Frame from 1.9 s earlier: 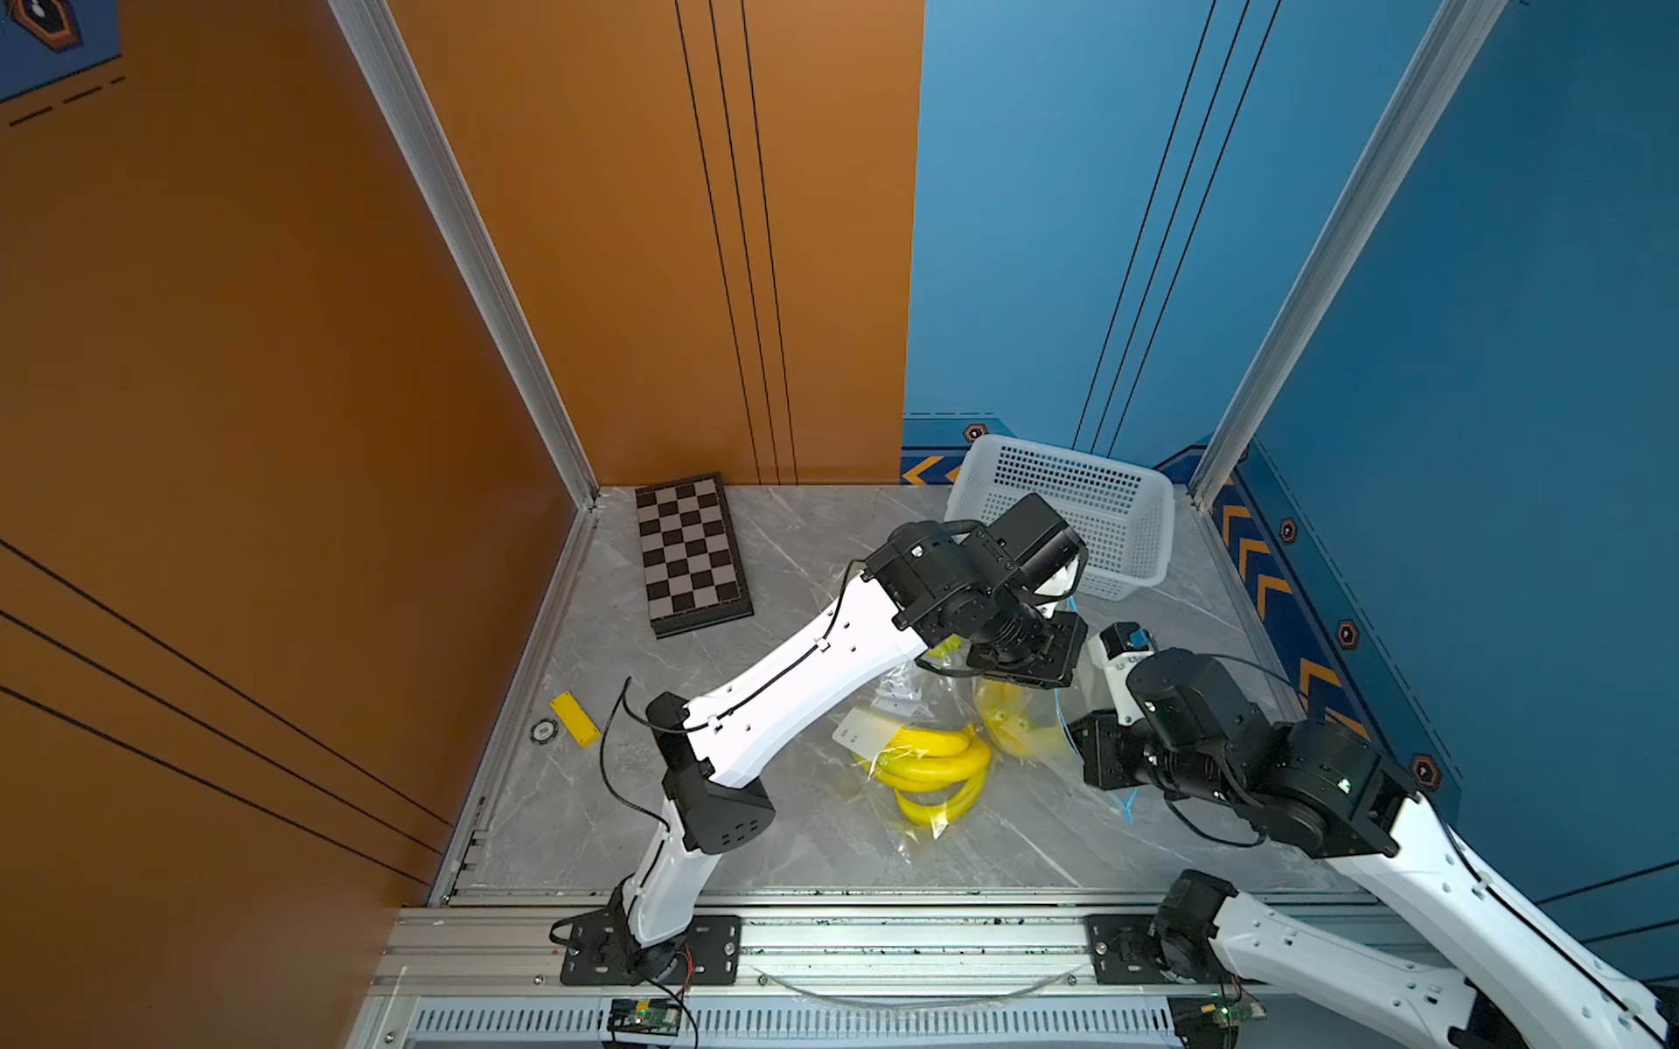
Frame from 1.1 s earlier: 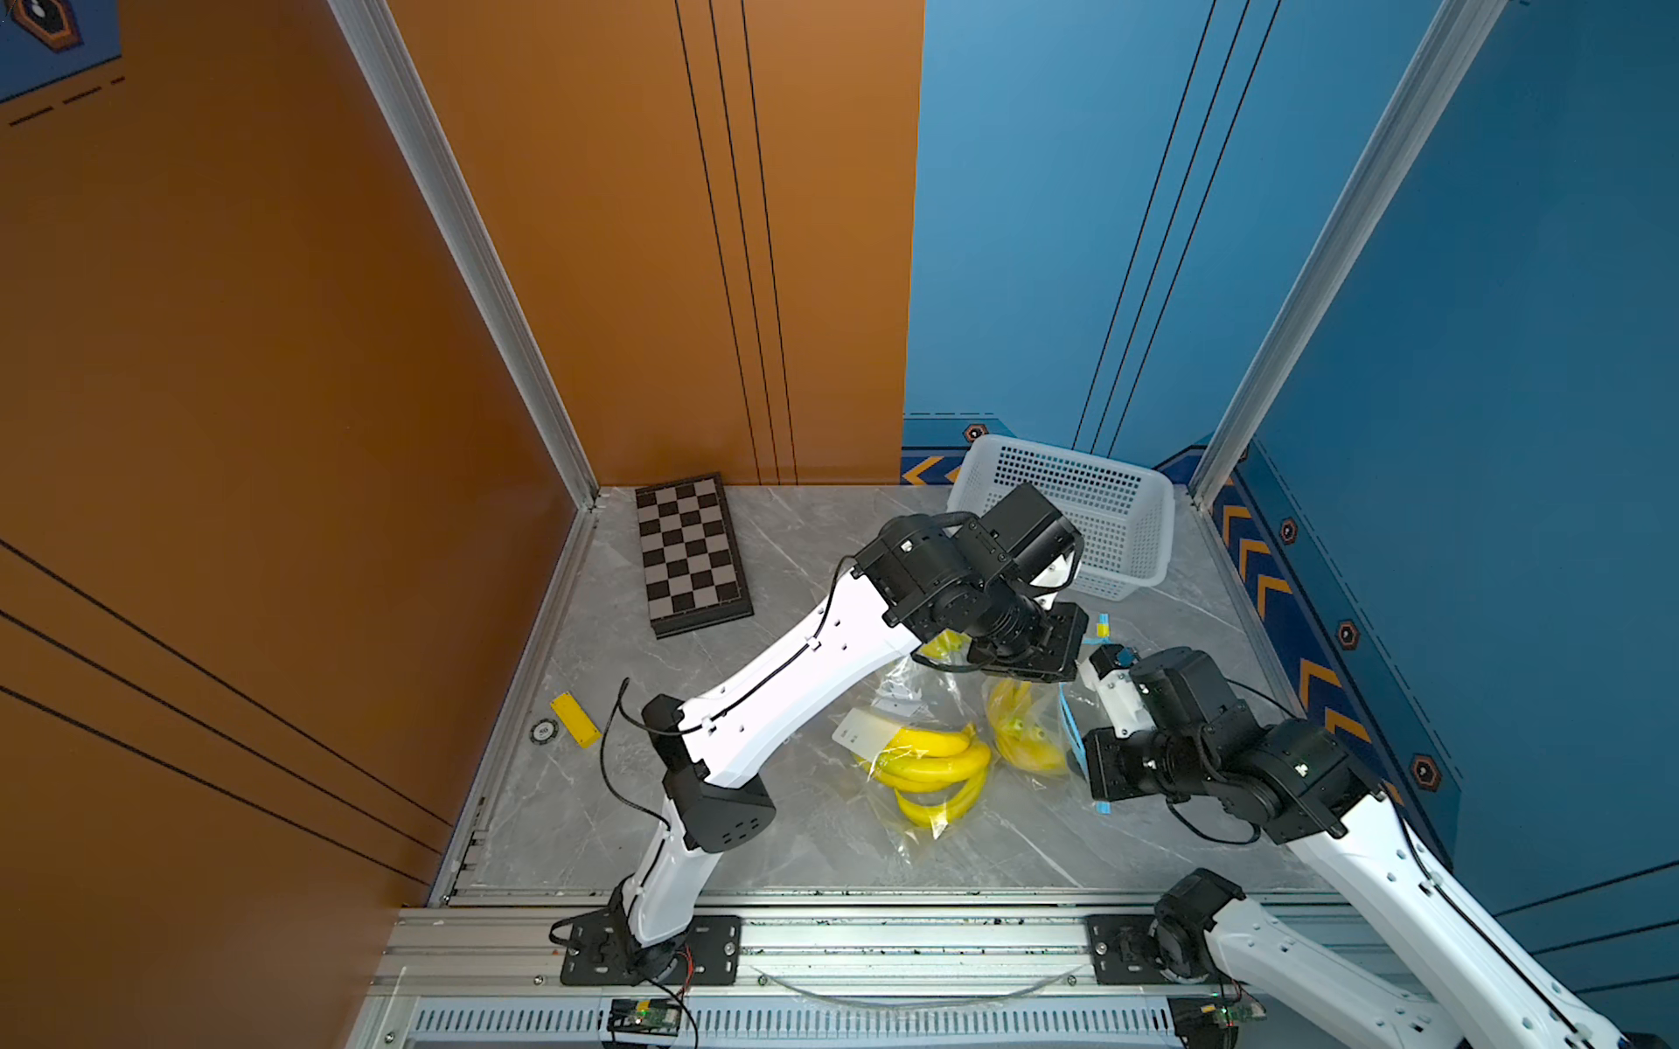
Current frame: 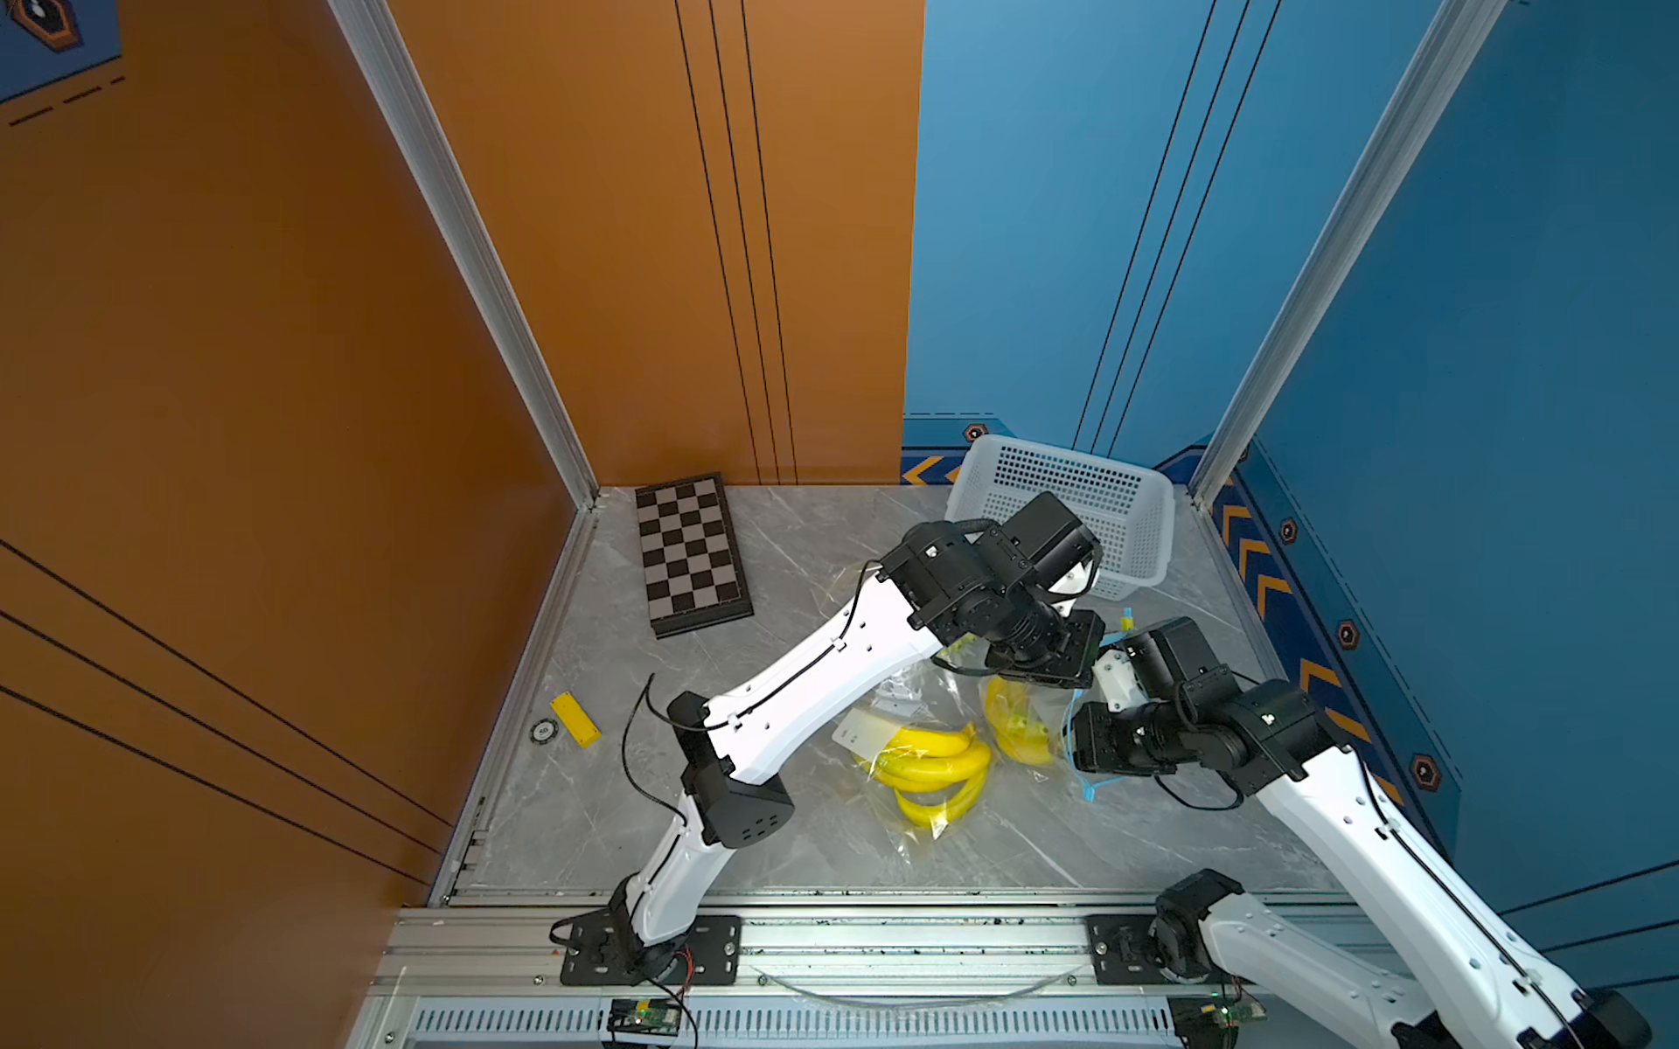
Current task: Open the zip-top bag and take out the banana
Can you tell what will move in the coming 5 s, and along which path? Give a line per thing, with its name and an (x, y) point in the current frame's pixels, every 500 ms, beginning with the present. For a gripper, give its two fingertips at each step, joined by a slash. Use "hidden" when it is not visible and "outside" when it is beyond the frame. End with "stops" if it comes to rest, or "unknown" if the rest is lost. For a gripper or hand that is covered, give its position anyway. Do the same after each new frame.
clear zip-top bag with blue seal: (1039, 703) (1041, 711) (1045, 682) (1049, 654) (1070, 645) (1110, 700) (1113, 714) (1116, 720) (1116, 719) (1115, 724) (1099, 722)
yellow banana bunch: (1015, 724) (1018, 726) hidden hidden (1051, 617) (1083, 682) (1087, 692) (1089, 695) (1087, 695) (1086, 705) (1061, 713)
robot's left gripper: (1089, 681)/(1091, 682) (1082, 698)/(1085, 699) (1084, 709)/(1087, 709) (1057, 686)/(1060, 686) (1026, 719)/(1031, 719) (952, 665)/(1018, 648) (1009, 623)/(1073, 616) (1078, 671)/(1140, 657) (1076, 646)/(1133, 624) (1098, 658)/(1118, 649) (1073, 656)/(1088, 650)
robot's right gripper: (1050, 746)/(1078, 749) (1035, 738)/(1063, 755) (1040, 721)/(1063, 758) (1035, 666)/(1066, 700) (1058, 712)/(1104, 732) (1100, 746)/(1142, 782) (1111, 763)/(1147, 800) (1099, 767)/(1138, 796) (1092, 776)/(1130, 801) (1090, 786)/(1129, 808) (1097, 775)/(1144, 799)

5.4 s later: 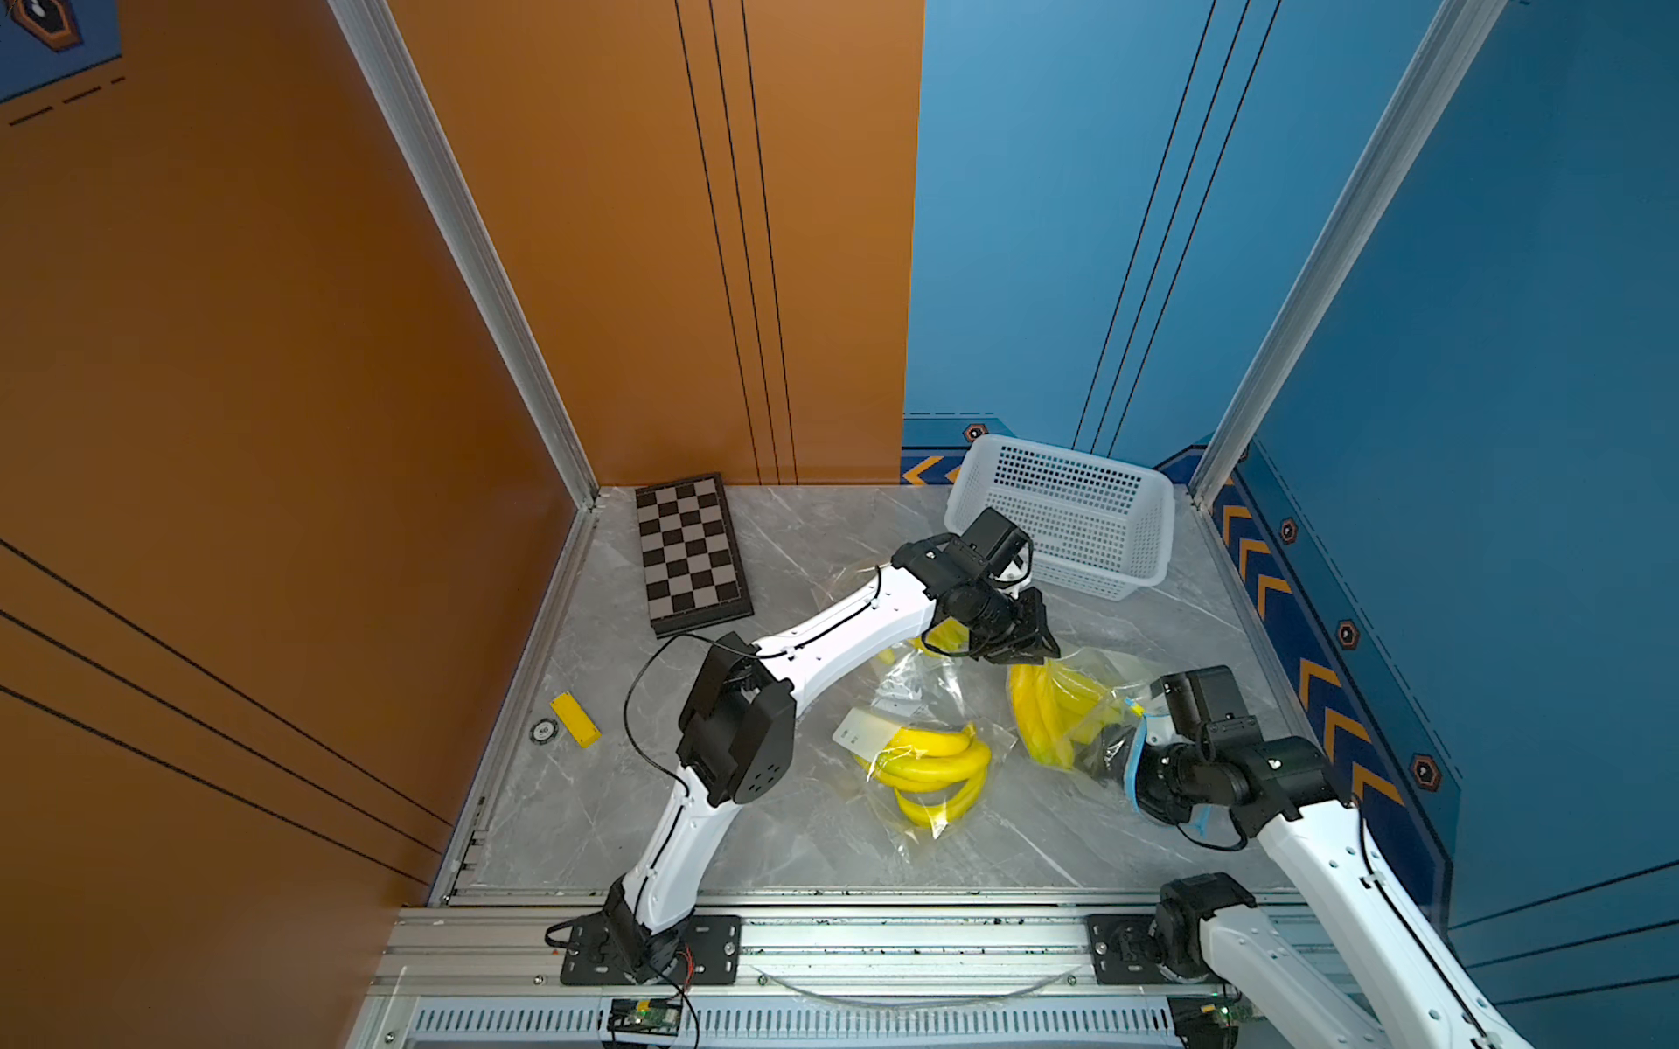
robot's left gripper: (1046, 660)/(1061, 655) (1010, 691)/(1023, 686) (1006, 678)/(1018, 672) (1006, 678)/(1018, 672) (1001, 681)/(1015, 674) (1000, 634)/(1040, 612) (1019, 677)/(1047, 666) (1019, 686)/(1045, 677) (1015, 693)/(1041, 683) (1016, 695)/(1043, 686) (982, 687)/(1018, 672)

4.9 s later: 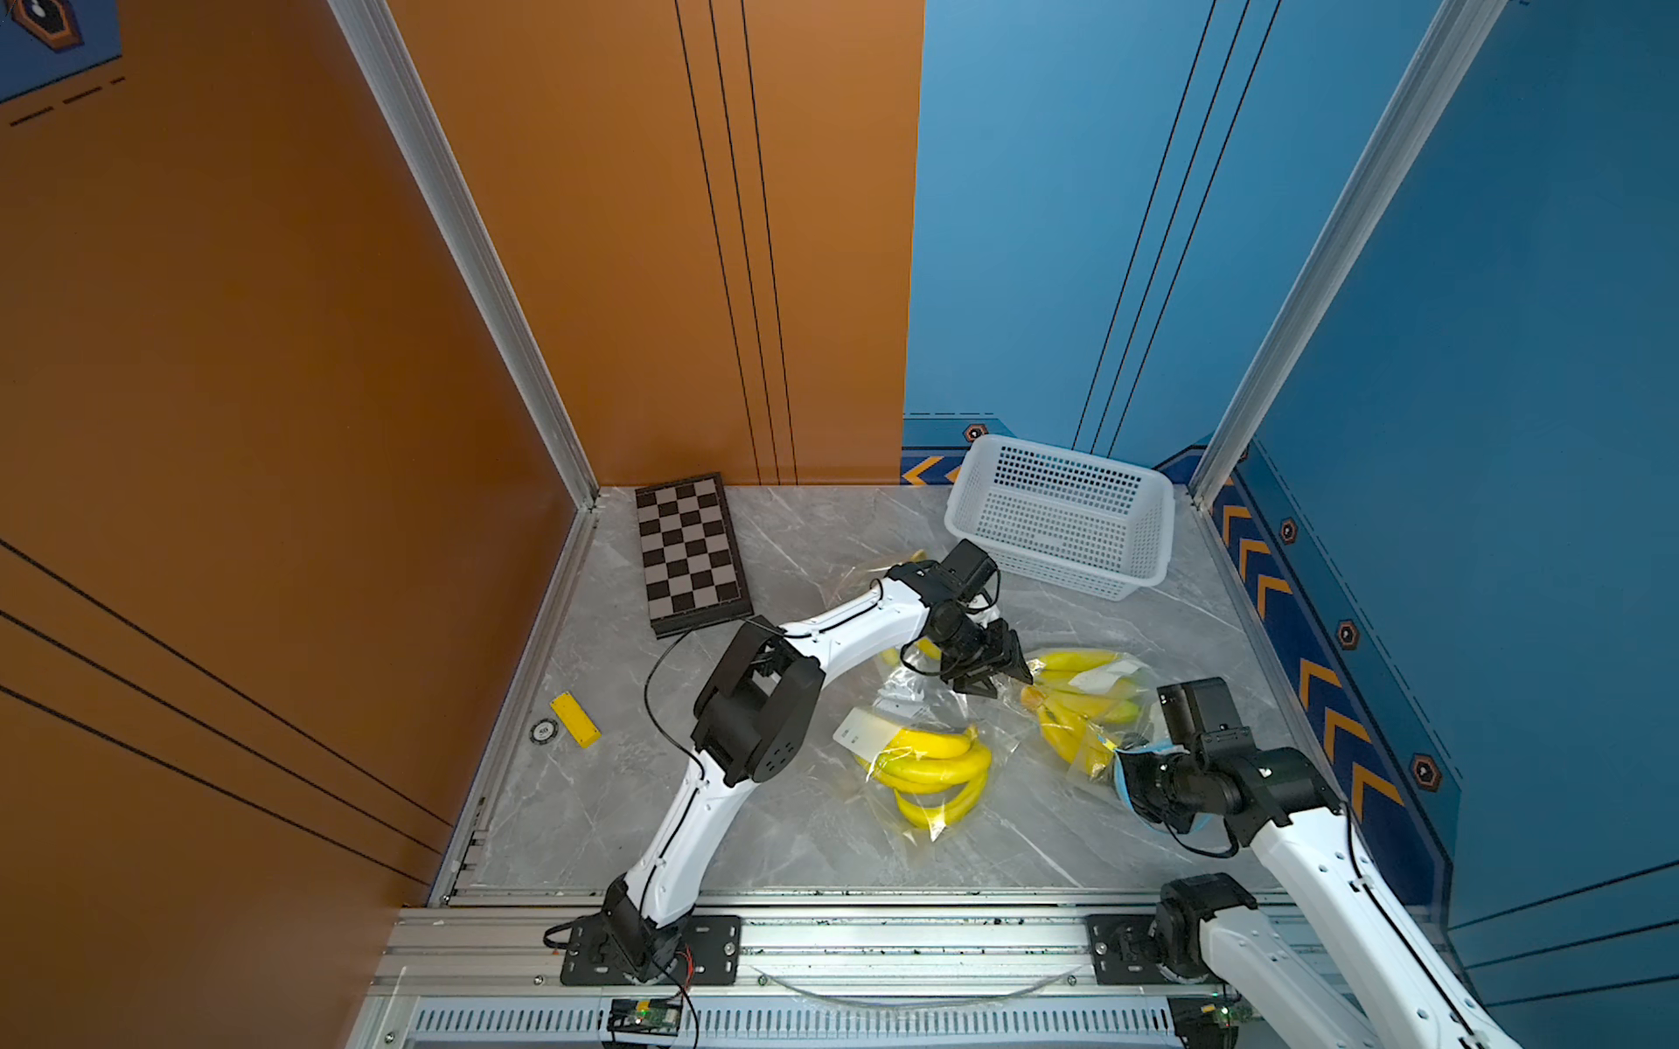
clear zip-top bag with blue seal: (1091, 716) (1086, 711) (1083, 709) (1081, 702) (1081, 700) (1067, 690) (1050, 683) (1039, 680) (1025, 678) (1012, 673) (1011, 681)
yellow banana bunch: (1070, 729) (1065, 720) (1062, 724) (1059, 716) (1057, 719) (1071, 722) (1083, 737) (1086, 767) (1074, 782) (1059, 791) (1042, 747)
yellow banana bunch: (1083, 671) (1077, 671) (1073, 668) (1073, 663) (1070, 658) (1054, 645) (1036, 640) (1029, 641) (1022, 643) stops
robot's left gripper: (998, 692)/(1031, 679) (982, 671)/(1036, 648) (956, 713)/(1007, 682) (998, 678)/(1022, 649) (1012, 655)/(1013, 654) (1000, 636)/(1001, 636) (970, 631)/(971, 630) (968, 633)/(968, 633) (963, 629)/(964, 629) (952, 594)/(952, 593) (954, 605)/(963, 597)
robot's right gripper: (1101, 778)/(1111, 785) (1096, 770)/(1105, 777) (1090, 771)/(1099, 777) (1087, 766)/(1095, 772) (1087, 772)/(1095, 778) (1100, 771)/(1108, 777) (1115, 775)/(1123, 781) (1127, 814)/(1139, 821) (1126, 829)/(1137, 835) (1111, 853)/(1121, 859) (1082, 797)/(1090, 805)

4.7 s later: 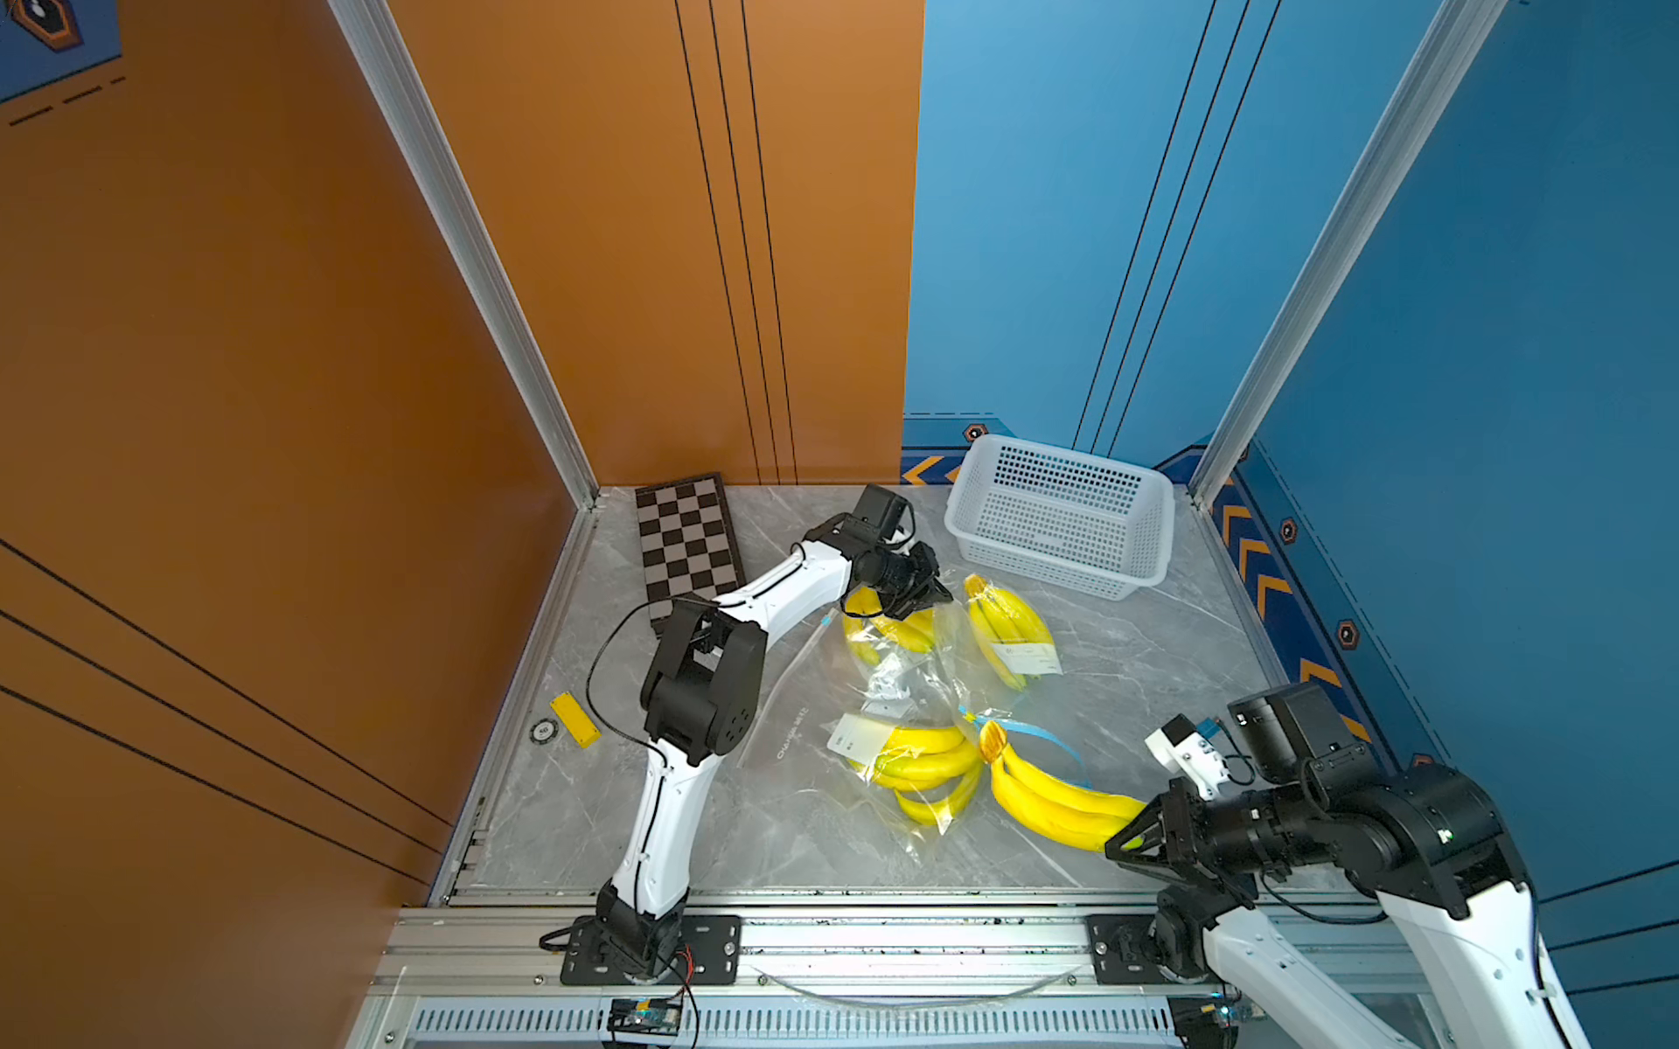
yellow banana bunch: (1055, 797) (1034, 713) (1056, 620) (1070, 548) (1072, 531) (1070, 540) stops
robot's left gripper: (953, 598)/(953, 598) (952, 598)/(970, 583) (924, 562)/(946, 538) (891, 603)/(916, 578) (886, 623)/(914, 597) (885, 652)/(918, 628) (885, 654)/(922, 629) (879, 656)/(930, 626) (935, 716)/(996, 713) (973, 743)/(1018, 822) (1024, 725)/(1050, 811)
robot's right gripper: (1107, 850)/(1117, 857) (1070, 763)/(1078, 772) (1069, 679)/(1076, 689) (1087, 564)/(1093, 574) (1091, 551)/(1097, 560) (1095, 553)/(1102, 564) (1093, 542)/(1109, 567) (1116, 506)/(1140, 540) (1085, 659)/(1117, 686) (1105, 745)/(1140, 774) (1114, 758)/(1149, 788)

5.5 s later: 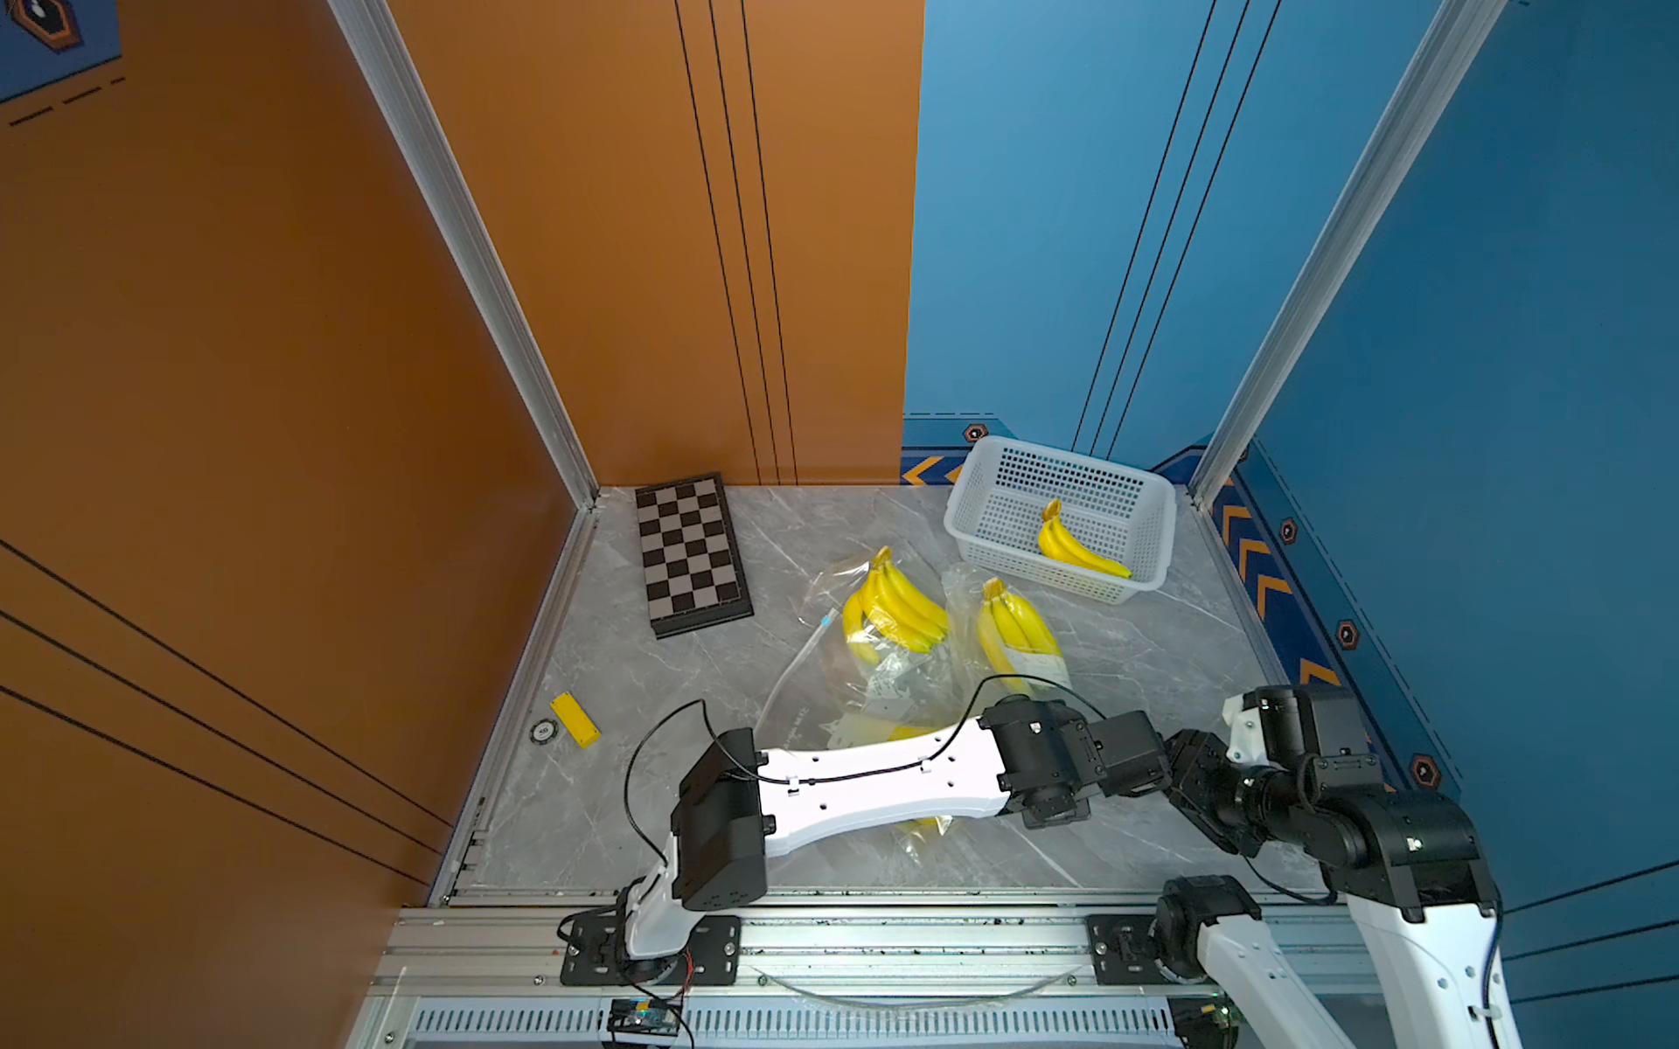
yellow banana bunch: (1018, 637) (1018, 635) (1018, 632) (1018, 629) (1012, 627) hidden hidden hidden (1013, 687) (1010, 677) (1008, 674)
robot's left gripper: (1037, 721)/(1052, 786) (1016, 724)/(1019, 732) (998, 706)/(1019, 778) (1013, 709)/(1028, 773) (1029, 711)/(1030, 713) (1022, 635)/(1023, 635) (1061, 669)/(1062, 669) (1076, 688)/(1078, 688) (1113, 701)/(1114, 701) (992, 635)/(1039, 637) (918, 607)/(982, 608)
robot's right gripper: (1134, 761)/(1170, 795) (1139, 740)/(1170, 774) (1167, 707)/(1207, 755) (1175, 696)/(1208, 748) (1176, 680)/(1205, 732) (1147, 679)/(1165, 714) (1093, 720)/(1108, 739) (1068, 716)/(1088, 732) (1070, 705)/(1095, 727) (1063, 708)/(1084, 728) (1055, 709)/(1076, 729)

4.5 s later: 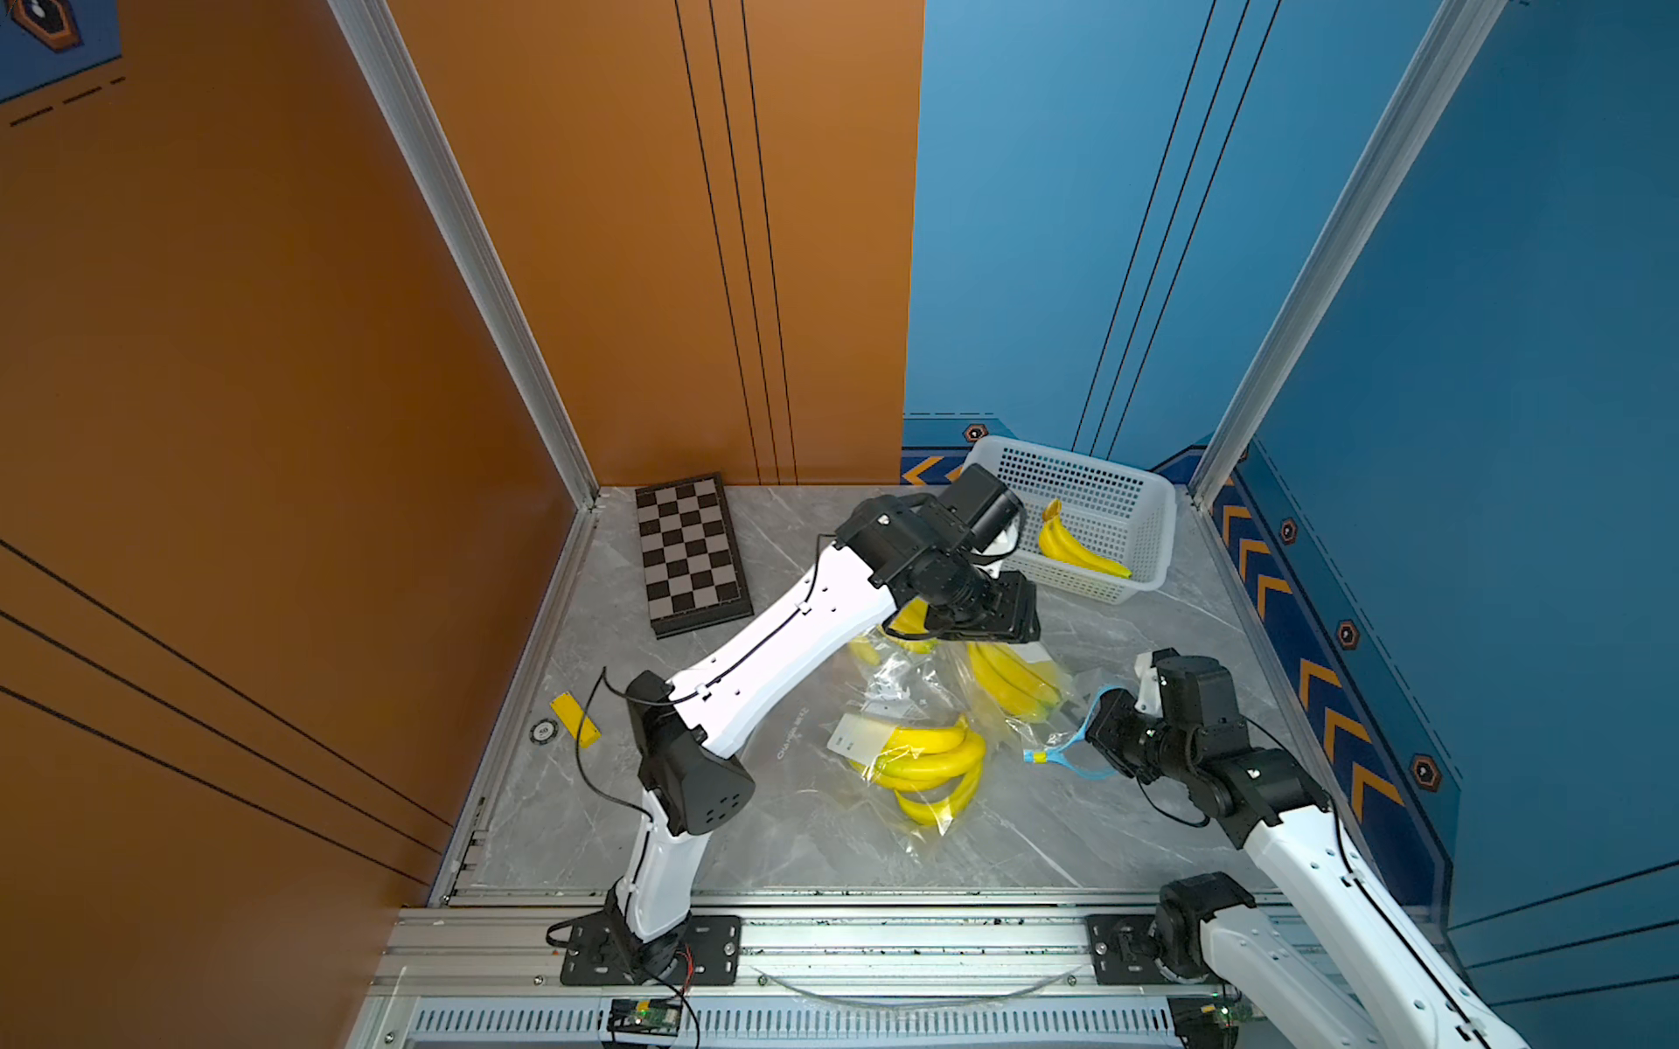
clear zip-top bag with blue seal: (1028, 695) (1026, 693) (1023, 691) (1019, 688) (1022, 685) (1044, 693) (1047, 687) (1056, 685) (1053, 682) (1058, 682) (1074, 686)
yellow banana bunch: (1010, 677) (1008, 674) (1006, 671) (1002, 669) (1006, 660) (1026, 662) (1031, 661) (1038, 652) (1035, 650) (1049, 654) (1068, 663)
robot's left gripper: (992, 635)/(1039, 637) (918, 607)/(982, 608) (931, 610)/(991, 615) (934, 622)/(989, 628) (960, 645)/(985, 648) (971, 651)/(987, 652) (977, 672)/(993, 674) (962, 665)/(999, 668) (995, 579)/(1036, 576) (997, 629)/(1035, 631) (1027, 666)/(1058, 669)
robot's right gripper: (1063, 708)/(1084, 728) (1055, 709)/(1076, 729) (1048, 715)/(1069, 736) (1029, 703)/(1051, 724) (1029, 699)/(1057, 723) (1070, 720)/(1099, 746) (1052, 711)/(1070, 729) (1091, 709)/(1113, 733) (1091, 713)/(1111, 738) (1073, 706)/(1094, 731) (1060, 700)/(1081, 725)

